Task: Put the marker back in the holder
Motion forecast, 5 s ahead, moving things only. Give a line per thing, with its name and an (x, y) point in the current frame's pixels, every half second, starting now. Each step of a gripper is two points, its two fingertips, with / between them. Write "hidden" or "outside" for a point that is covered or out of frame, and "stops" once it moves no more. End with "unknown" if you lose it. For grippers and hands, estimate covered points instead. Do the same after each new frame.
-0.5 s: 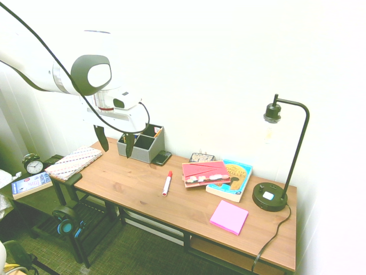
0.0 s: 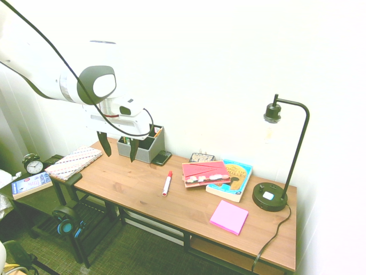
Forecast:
white marker with red cap: (167, 183) (167, 183) (167, 183) (167, 183) (166, 183) (162, 182) (157, 176) (146, 161) (135, 146) (134, 141) (138, 141)
gripper: (133, 159)/(111, 154) (156, 181)/(134, 179) (177, 189)/(156, 187) (176, 189)/(157, 188) (171, 188)/(155, 187) (165, 188)/(157, 188) (153, 174)/(151, 174) (114, 139)/(112, 138) (121, 141)/(120, 140) (129, 140)/(128, 139) (134, 139)/(133, 138)

